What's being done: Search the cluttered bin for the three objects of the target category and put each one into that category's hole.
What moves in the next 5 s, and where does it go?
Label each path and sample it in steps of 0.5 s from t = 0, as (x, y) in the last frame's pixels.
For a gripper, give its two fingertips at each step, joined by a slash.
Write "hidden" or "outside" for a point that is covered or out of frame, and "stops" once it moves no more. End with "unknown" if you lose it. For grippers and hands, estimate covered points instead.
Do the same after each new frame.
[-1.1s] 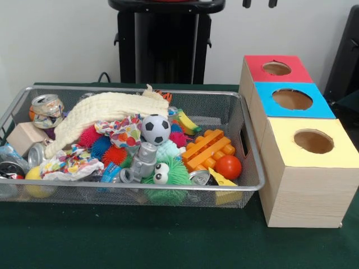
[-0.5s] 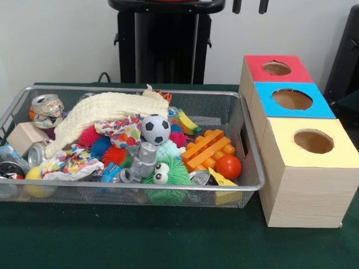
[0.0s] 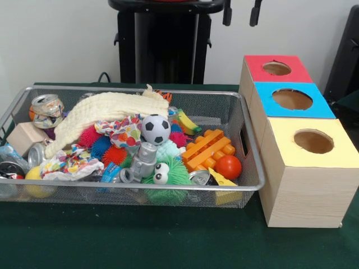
gripper: (247, 24)/(228, 24) (240, 38)/(221, 37) (221, 46)/(203, 45) (210, 58)/(191, 57) (208, 68)/(191, 68) (209, 75)/(192, 76) (209, 77)/(192, 78) (207, 77)/(191, 78) (207, 79)/(192, 80) (208, 82)/(193, 84) (208, 83)/(193, 84)

